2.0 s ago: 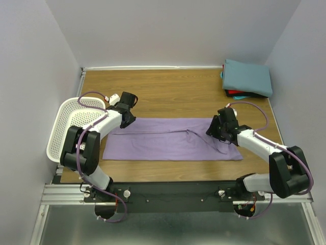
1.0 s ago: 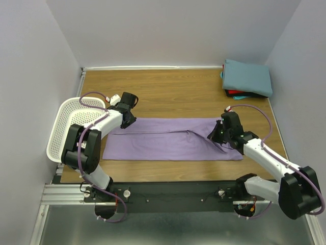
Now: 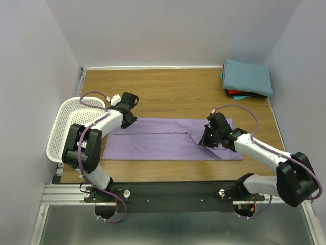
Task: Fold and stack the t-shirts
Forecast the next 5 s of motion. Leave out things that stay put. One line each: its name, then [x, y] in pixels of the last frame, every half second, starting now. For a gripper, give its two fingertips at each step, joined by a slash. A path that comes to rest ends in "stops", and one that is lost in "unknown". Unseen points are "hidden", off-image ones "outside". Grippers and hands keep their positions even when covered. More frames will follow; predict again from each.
purple t-shirt: [172, 139] [172, 139] [172, 139] [172, 139] [172, 139] [172, 139] [177, 138] [183, 136] stops
robot's left gripper: [128, 124]/[131, 122] [129, 124]/[131, 122] [129, 124]/[131, 122] [129, 124]/[131, 122] [128, 124]/[131, 122] [119, 124]/[122, 121] [119, 125]/[122, 123] [126, 128]/[130, 125] [124, 132]/[127, 130] [124, 134]/[127, 132] [125, 129]/[125, 129]
robot's right gripper: [199, 143]/[199, 143] [197, 145]/[199, 146] [194, 134]/[202, 135] [197, 134]/[200, 135] [189, 138]/[189, 138] [191, 134]/[196, 134] [211, 129]/[216, 132] [211, 128]/[216, 130] stops

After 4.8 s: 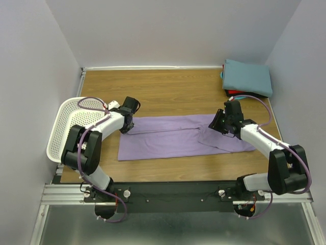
robot's left gripper: [125, 130]/[126, 129] [125, 129]/[125, 129] [125, 124]/[125, 124] [124, 124]/[124, 124] [123, 122]/[123, 122] [122, 121]/[122, 121] [121, 118]/[121, 118] stops
robot's right gripper: [210, 126]/[214, 128] [208, 125]/[213, 127] [198, 128]/[202, 128] [199, 128]/[201, 128] [201, 126]/[201, 126] [200, 124]/[201, 124] [199, 127]/[202, 127] [198, 128]/[201, 128] [200, 128]/[203, 128] [202, 130]/[203, 131] [202, 131]/[203, 131]

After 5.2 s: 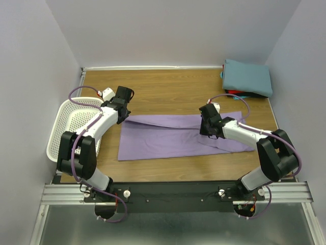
purple t-shirt: [183, 135] [183, 135] [183, 136] [183, 136] [183, 136] [183, 137] [183, 137] [183, 137] [183, 136] [180, 132] [177, 128]
robot's left gripper: [121, 117]/[121, 117] [121, 117]/[121, 117] [121, 117]/[121, 117] [121, 124]/[121, 124] [121, 126]/[121, 126] [121, 130]/[121, 130] [122, 130]/[122, 130] [119, 119]/[123, 116] [143, 115]/[146, 113] [141, 133]/[144, 132] [158, 148]/[160, 147]
robot's right gripper: [203, 132]/[203, 132] [204, 130]/[204, 130] [206, 131]/[206, 131] [205, 134]/[205, 134] [205, 134]/[205, 134] [206, 135]/[206, 135] [205, 139]/[205, 139] [202, 130]/[212, 132] [212, 134]/[221, 137] [203, 121]/[212, 124] [184, 97]/[193, 97]

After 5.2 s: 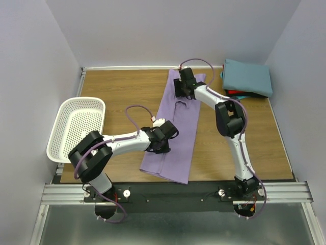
robot's left gripper: [164, 151]/[166, 151] [173, 140]/[176, 140] [148, 126]/[150, 125] [144, 140]/[146, 140] [149, 143]/[151, 143] [149, 143]/[151, 142] [149, 141]/[152, 140] [150, 150]/[152, 150] [151, 158]/[155, 158] [153, 168]/[156, 168] [155, 169]/[155, 169]
robot's right gripper: [176, 95]/[185, 94] [171, 96]/[183, 92] [182, 101]/[192, 102] [189, 126]/[198, 127] [190, 113]/[198, 115] [190, 102]/[192, 102] [190, 93]/[193, 93] [192, 101]/[202, 103] [196, 130]/[206, 133] [195, 156]/[203, 158] [196, 168]/[202, 169]

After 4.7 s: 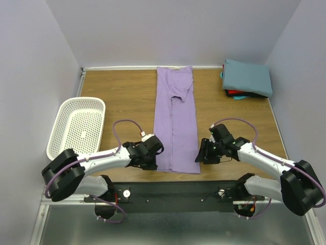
purple t-shirt: [176, 121] [176, 121] [176, 121] [176, 112] [175, 106] [175, 102] stops
robot's left gripper: [154, 169]/[156, 169] [155, 169]/[155, 169] [155, 167]/[155, 167] [159, 146]/[159, 146] [158, 123]/[158, 123] [159, 108]/[159, 108] [156, 101]/[156, 101] [151, 93]/[155, 92] [155, 98]/[155, 98] [163, 97]/[163, 97] [163, 101]/[163, 101]
robot's right gripper: [196, 160]/[203, 162] [196, 169]/[202, 171] [197, 167]/[197, 167] [192, 147]/[192, 147] [190, 124]/[190, 124] [192, 109]/[192, 109] [193, 101]/[193, 101] [190, 97]/[196, 100] [181, 101]/[188, 103] [175, 97]/[179, 98] [175, 98]/[178, 99]

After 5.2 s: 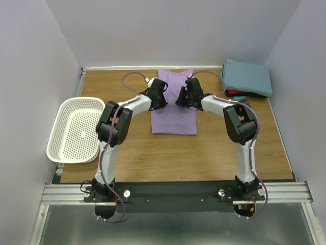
purple t-shirt: [174, 103] [175, 121] stops
robot's left gripper: [164, 106]/[164, 106] [163, 127]/[163, 127] [155, 127]/[155, 127] [144, 137]/[144, 137] [145, 132]/[147, 131] [147, 129]/[150, 128] [151, 127]/[151, 127] [152, 126]/[152, 126] [153, 126]/[153, 126] [153, 125]/[153, 125] [155, 121]/[155, 121]
robot's right gripper: [176, 104]/[180, 104] [183, 124]/[187, 125] [186, 123]/[191, 124] [189, 129]/[194, 130] [191, 133]/[196, 134] [188, 125]/[195, 126] [188, 121]/[195, 121] [188, 119]/[192, 119] [189, 120]/[191, 120] [190, 119]/[190, 119] [191, 112]/[191, 112]

